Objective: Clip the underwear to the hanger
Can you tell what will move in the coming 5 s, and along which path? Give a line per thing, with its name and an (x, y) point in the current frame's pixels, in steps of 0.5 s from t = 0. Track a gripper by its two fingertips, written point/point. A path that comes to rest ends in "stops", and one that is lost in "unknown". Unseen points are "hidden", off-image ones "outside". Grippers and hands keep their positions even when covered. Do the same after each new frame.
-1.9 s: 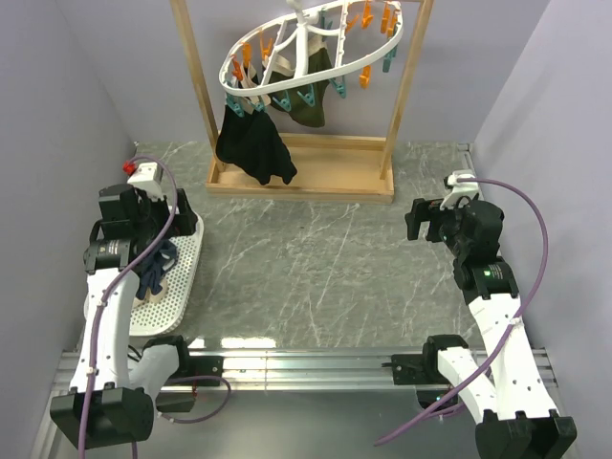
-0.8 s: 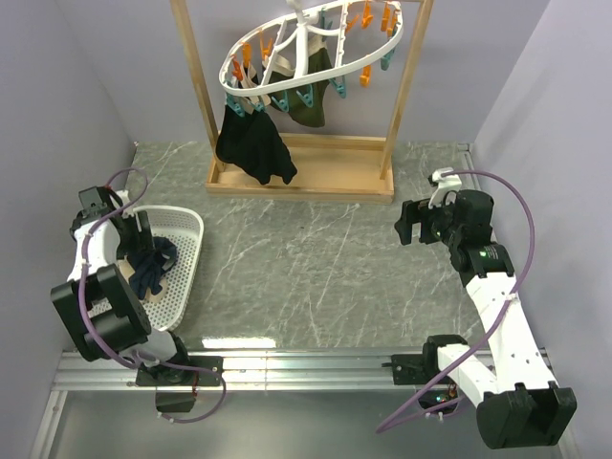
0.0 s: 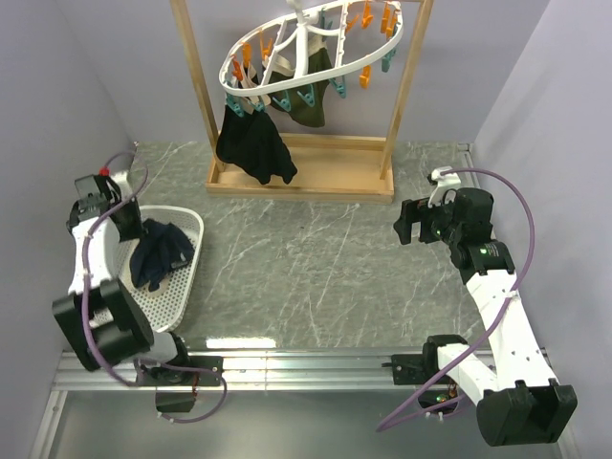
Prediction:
navy underwear with beige waistband: (157, 256) (206, 243) (268, 257) (288, 239) (294, 257) (295, 278) (294, 282) (295, 283) (314, 281) (333, 285) (352, 289)
robot's left gripper: (144, 234)/(144, 234) (197, 211)/(197, 211) (272, 246)/(272, 246) (284, 213)/(284, 213) (284, 204)/(284, 204) (273, 287)/(278, 311) (233, 246)/(249, 254) (232, 246)/(251, 252) (233, 240)/(251, 245) (279, 257)/(292, 267) (322, 252)/(331, 259)
robot's right gripper: (395, 224)/(426, 217) (393, 219)/(423, 210) (391, 229)/(419, 220) (392, 228)/(420, 219) (392, 226)/(420, 217) (386, 232)/(409, 222) (332, 236)/(345, 228) (312, 265)/(318, 263) (346, 260)/(346, 260) (347, 289)/(359, 287) (383, 262)/(397, 263)

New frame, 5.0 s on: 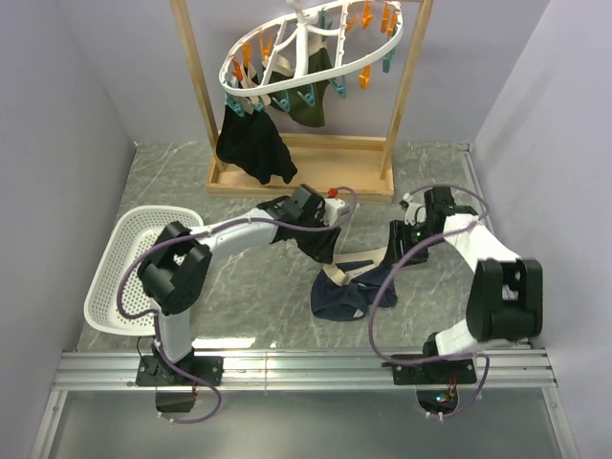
robot's left gripper: (322, 254)/(332, 262) (324, 264)/(334, 272) (333, 265)/(342, 275) (337, 270)/(339, 273) (313, 247)/(313, 247) (336, 260)/(340, 273) (352, 274)/(351, 287) (311, 276)/(311, 278) (294, 251)/(300, 261) (297, 252)/(308, 257) (320, 250)/(320, 250)
robot's right gripper: (384, 263)/(398, 265) (382, 263)/(394, 267) (382, 264)/(382, 264) (384, 259)/(384, 259) (385, 260)/(385, 260) (384, 258)/(384, 258) (385, 258)/(385, 258) (389, 250)/(389, 250) (384, 257)/(384, 257) (400, 259)/(400, 259) (396, 254)/(399, 255)

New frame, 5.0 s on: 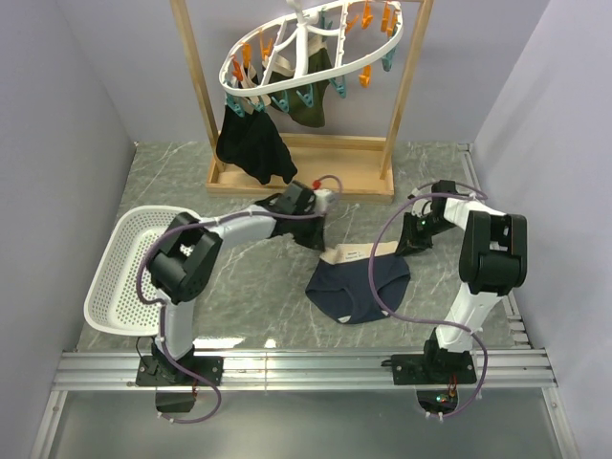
navy underwear with beige waistband: (360, 281) (360, 281) (360, 281) (360, 283) (357, 280) (343, 264) (333, 249) (326, 281) (318, 272) stops
robot's left gripper: (325, 250)/(325, 250) (346, 265)/(354, 273) (323, 241)/(331, 248) (340, 267)/(345, 272) (342, 275)/(342, 275) (305, 222)/(305, 222) (279, 226)/(279, 226) (270, 251)/(270, 251) (270, 238)/(270, 238) (255, 220)/(277, 226) (231, 204)/(260, 212)
robot's right gripper: (396, 254)/(397, 254) (398, 253)/(398, 253) (397, 253)/(397, 253) (398, 254)/(398, 254) (398, 255)/(398, 255) (393, 249)/(393, 249) (392, 237)/(392, 237) (376, 260)/(376, 260) (367, 242)/(368, 242) (364, 227)/(380, 224) (380, 204)/(408, 192)

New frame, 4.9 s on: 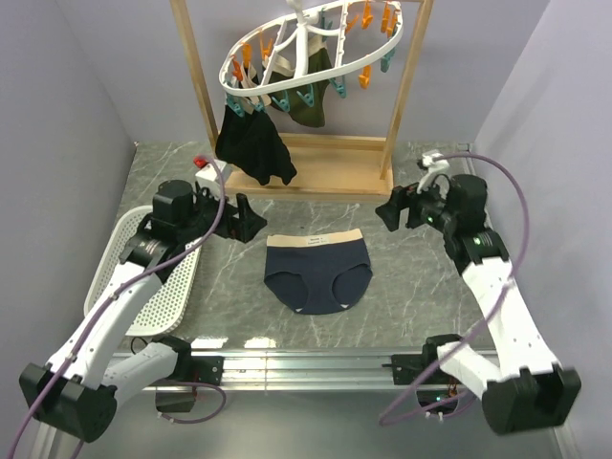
robot's left gripper: (238, 210)/(265, 220) (230, 144)/(256, 150) (250, 119)/(266, 118) (265, 109)/(277, 106) (274, 95)/(281, 93) (274, 91)/(274, 91) (276, 93)/(276, 93) (279, 95)/(279, 95) (278, 99)/(284, 97) (275, 104)/(288, 100) (279, 95)/(289, 91)
robot's right gripper: (377, 209)/(403, 198) (360, 184)/(386, 168) (331, 150)/(354, 136) (322, 136)/(337, 129) (309, 132)/(321, 125) (289, 121)/(299, 112) (280, 121)/(291, 109) (280, 115)/(288, 105) (285, 105)/(285, 105) stops

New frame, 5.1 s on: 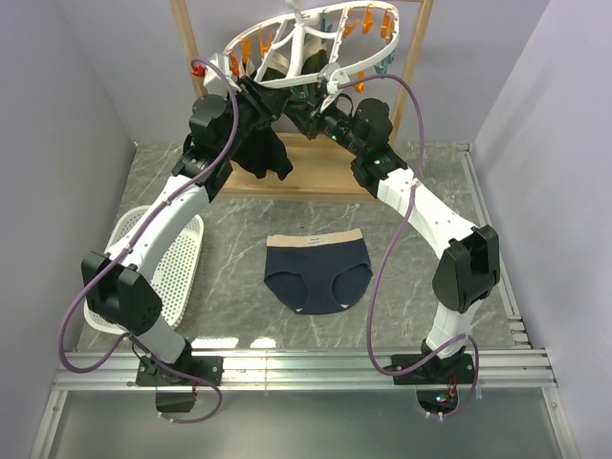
navy underwear with beige waistband: (318, 271) (318, 271) (318, 271) (318, 271) (318, 271) (318, 271) (317, 269) (313, 264) (323, 266) (308, 235) (299, 196)
robot's right gripper: (281, 106)/(283, 104) (280, 112)/(287, 105) (290, 183)/(299, 173) (285, 247)/(297, 236) (284, 246)/(296, 235) (283, 236)/(299, 231) (273, 246)/(292, 242) (282, 244)/(292, 241) (296, 239)/(296, 239) (300, 197)/(300, 197) (302, 173)/(302, 173)

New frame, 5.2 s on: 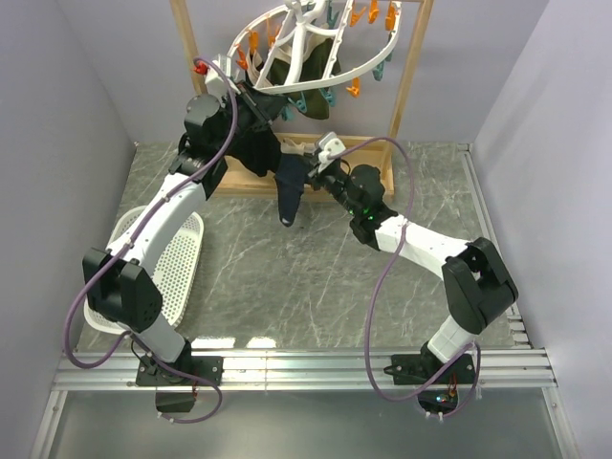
navy underwear with beige waistband: (295, 177) (297, 166) (299, 162) (303, 157) (301, 153) (300, 150) (297, 151) (292, 152) (277, 154) (279, 155) (282, 156)
robot's left gripper: (285, 99)/(286, 99) (286, 100)/(287, 100) (286, 100)/(287, 100) (286, 100)/(287, 100) (287, 101)/(288, 101) (283, 103)/(290, 102) (270, 106)/(290, 100) (255, 121)/(277, 114) (247, 127)/(271, 121) (246, 132)/(270, 134) (297, 139)/(320, 162)
robot's right gripper: (298, 153)/(298, 153) (301, 141)/(301, 141) (301, 136)/(301, 136) (303, 131)/(303, 131) (302, 121)/(302, 121) (299, 119)/(299, 119) (296, 117)/(296, 117) (286, 128)/(292, 124) (285, 158)/(297, 148) (305, 164)/(323, 150) (341, 136)/(360, 128)

